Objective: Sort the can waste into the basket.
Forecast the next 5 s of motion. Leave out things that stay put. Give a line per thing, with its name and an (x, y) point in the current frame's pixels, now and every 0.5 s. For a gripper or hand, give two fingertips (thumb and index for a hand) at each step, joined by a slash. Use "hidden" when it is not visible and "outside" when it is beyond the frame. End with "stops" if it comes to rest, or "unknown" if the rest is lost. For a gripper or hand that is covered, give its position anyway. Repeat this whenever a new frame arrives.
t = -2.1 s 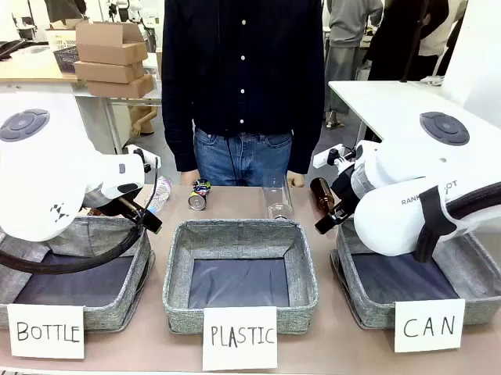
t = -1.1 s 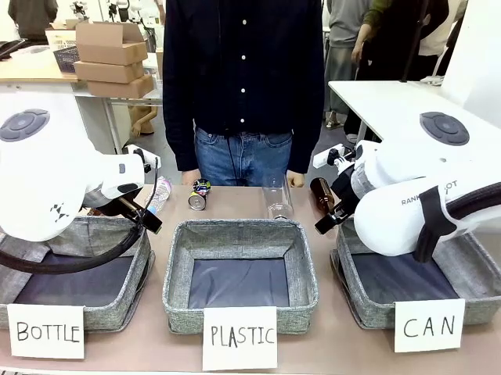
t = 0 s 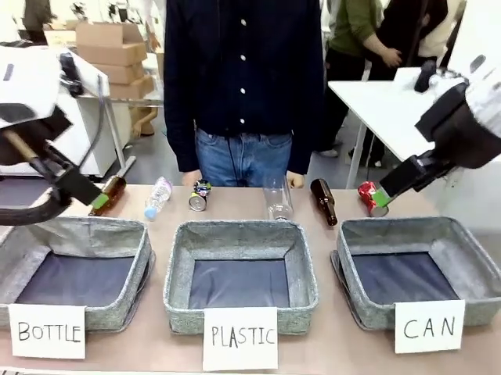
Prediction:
dark brown glass bottle: (323, 200) (323, 200) (323, 200) (322, 198) (306, 155) (258, 15) (251, 8) (251, 9) (233, 7) (149, 129) (77, 259)
hand on the left: (197, 187)/(190, 193) (197, 186)/(190, 192) (197, 186)/(190, 192) (196, 186)/(189, 192) (196, 186)/(189, 192) (195, 186)/(188, 193) (201, 158)/(196, 168) (221, 32)/(230, 51) (226, 5)/(234, 10) (158, 132)/(141, 125) (101, 228)/(70, 221)
hand on the right: (290, 187)/(295, 191) (289, 186)/(295, 190) (292, 183)/(301, 187) (311, 175)/(329, 182) (300, 146)/(314, 156) (272, 1)/(256, 23) (259, 0)/(247, 2) (258, 0)/(245, 2) (259, 42)/(249, 53) (272, 121)/(271, 131) (283, 179)/(289, 184)
robot's left gripper: (99, 201)/(66, 169) (112, 188)/(92, 176) (84, 146)/(95, 179) (96, 145)/(103, 184) (86, 139)/(96, 179) (119, 136)/(114, 173) (149, 127)/(137, 162) outside outside outside outside
robot's right gripper: (412, 186)/(377, 198) (423, 192)/(392, 179) (465, 179)/(456, 127) (470, 173)/(460, 122) (474, 172)/(466, 119) stops

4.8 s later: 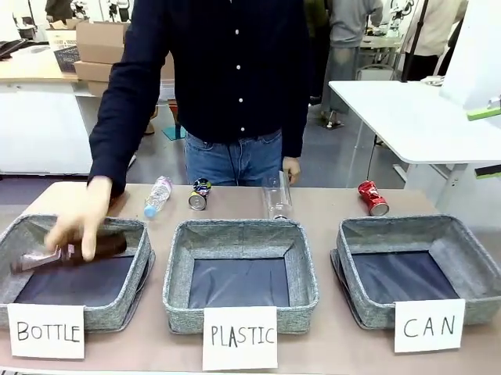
dark brown glass bottle: (74, 252) (80, 269) (82, 275) stops
large clear plastic bottle: (277, 199) (277, 199) (277, 199) (277, 199) (277, 199) (277, 199) (277, 199) (274, 165) (264, 37) (263, 84) (262, 131)
hand on the left: (88, 259)/(49, 248) (120, 180)/(102, 181) (157, 168)/(147, 175) (181, 189)/(172, 195) (183, 188)/(175, 194) (188, 187)/(181, 193) (193, 187)/(187, 193) outside outside outside outside
hand on the right: (286, 178)/(290, 184) (280, 180)/(286, 186) (272, 182)/(279, 187) (265, 182)/(272, 187) (266, 183)/(273, 187) (276, 180)/(281, 186) (281, 173)/(288, 180) (258, 156)/(287, 159) (251, 34)/(283, 12) (263, 77)/(284, 62) (276, 120)/(286, 112)
robot's left gripper: outside outside outside (57, 66)/(73, 102) (179, 143)/(153, 152) (194, 172)/(167, 178) (206, 185)/(176, 186) (208, 194)/(179, 189) (214, 202)/(186, 198) (206, 205)/(196, 204) (204, 203)/(200, 202)

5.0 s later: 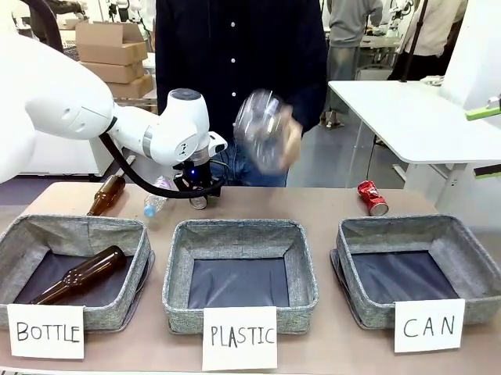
large clear plastic bottle: (262, 131) (257, 202) (251, 273) stops
small water bottle with blue cap: (158, 196) (158, 196) (158, 196) (158, 196) (158, 196) (158, 196) (158, 196) (158, 196) (160, 196) (178, 151) (207, 75)
black and lime Pepsi can: (200, 193) (198, 185) (195, 177) (141, 202) (142, 202) (273, 217) (405, 232) (457, 237) (457, 238) (445, 250) (426, 269)
hand on the left: outside outside outside (192, 187)/(185, 194) (179, 187)/(170, 194) (185, 186)/(177, 192) (192, 185)/(184, 191) outside (174, 195)/(149, 198) (183, 146)/(169, 149) (199, 65)/(204, 68)
hand on the right: (276, 120)/(286, 112) (271, 157)/(278, 160) (267, 195)/(270, 208) (279, 186)/(284, 189) (267, 185)/(274, 189) outside outside outside outside outside outside
robot's left gripper: (204, 203)/(200, 202) (203, 198)/(193, 198) (204, 188)/(194, 189) (145, 224)/(138, 222) (149, 225)/(143, 222) (292, 250)/(292, 245) (434, 274)/(434, 262) (437, 273)/(437, 261) (440, 270)/(439, 258) (437, 249)/(435, 238) (435, 248)/(428, 222)
robot's right gripper: (474, 172)/(466, 119) (474, 172)/(466, 119) (474, 172)/(466, 119) (474, 172)/(467, 119) (474, 172)/(466, 119) outside outside outside stops

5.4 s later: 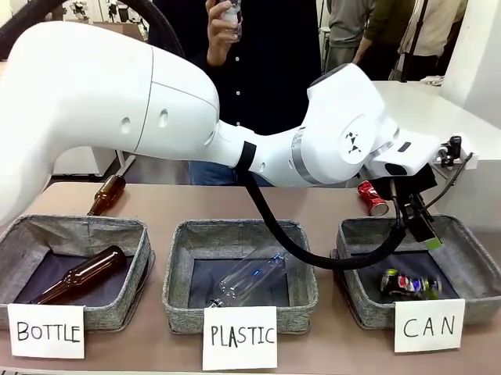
small water bottle with blue cap: (230, 14) (231, 14) hidden (232, 14) (230, 14) (219, 103) (204, 260) (202, 282) stops
hand on the left: (211, 0)/(231, 4) (212, 0)/(232, 6) outside (212, 0)/(233, 6) (210, 0)/(231, 5) (214, 88)/(213, 97) (221, 238)/(196, 258) (216, 189)/(207, 204) (202, 152)/(197, 160) (183, 163)/(174, 169) (165, 174)/(151, 178)
robot's left gripper: (437, 245)/(431, 222) (433, 232)/(422, 203) (352, 167)/(336, 143) (197, 127)/(177, 119) (102, 97)/(104, 124) (85, 160)/(88, 183) (69, 133)/(75, 159) (72, 136)/(78, 162) stops
robot's right gripper: outside outside outside (487, 176)/(462, 139) (413, 174)/(398, 126) (415, 172)/(400, 124) (415, 172)/(400, 124) (415, 172)/(400, 124) (414, 177)/(378, 158) (414, 177)/(377, 163) (414, 177)/(377, 163)

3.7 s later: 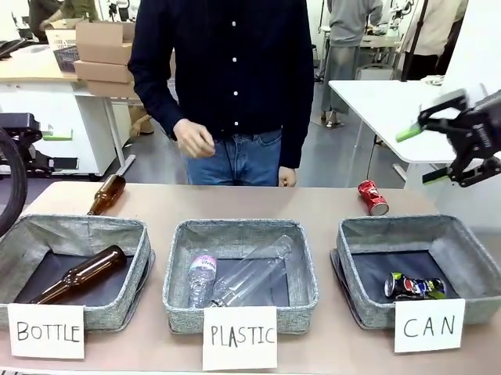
dark brown glass bottle: (82, 275) (82, 275) (82, 275) (82, 275) (82, 275) (82, 275) (82, 275) (82, 275) (80, 276) (76, 275) (69, 273)
brown glass bottle: (106, 196) (107, 196) (108, 196) (109, 196) (110, 195) (132, 174) (215, 73) (196, 41) (124, 199) (99, 268) (104, 277)
crushed red soda can: (373, 198) (373, 198) (373, 198) (373, 198) (373, 198) (373, 198) (373, 198) (373, 198) (370, 198) (367, 193) (362, 185)
hand on the left: (213, 145)/(211, 154) (194, 156)/(188, 163) (176, 167)/(165, 173) (158, 178)/(141, 182) (139, 189)/(118, 192) (141, 174)/(122, 178) (202, 63)/(214, 79) (181, 33)/(196, 44) (125, 196)/(104, 207) (116, 238)/(88, 249) (138, 198)/(121, 209)
robot's right gripper: (420, 179)/(397, 140) (414, 177)/(377, 163) (414, 177)/(377, 163) (417, 176)/(379, 167) (405, 182)/(372, 171) (394, 189)/(363, 182) (383, 199)/(354, 193) (370, 198)/(364, 197) (374, 197)/(363, 195) (375, 191)/(363, 189) (361, 184)/(350, 182)

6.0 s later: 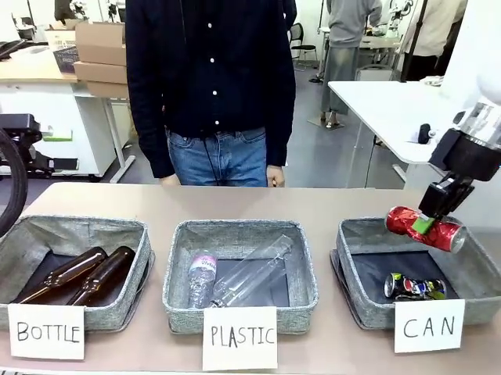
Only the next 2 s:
black and lime Pepsi can: (416, 287) (410, 284) (409, 281) (407, 278) (404, 274)
crushed red soda can: (426, 229) (416, 272) (419, 280) (422, 287) (421, 291)
hand on the left: (179, 187)/(171, 195) (184, 187)/(176, 194) (190, 186)/(183, 193) stops
robot's right gripper: (433, 224)/(416, 228) (434, 225)/(416, 228) (434, 221)/(412, 224) (403, 183)/(396, 152) (383, 163)/(384, 121)

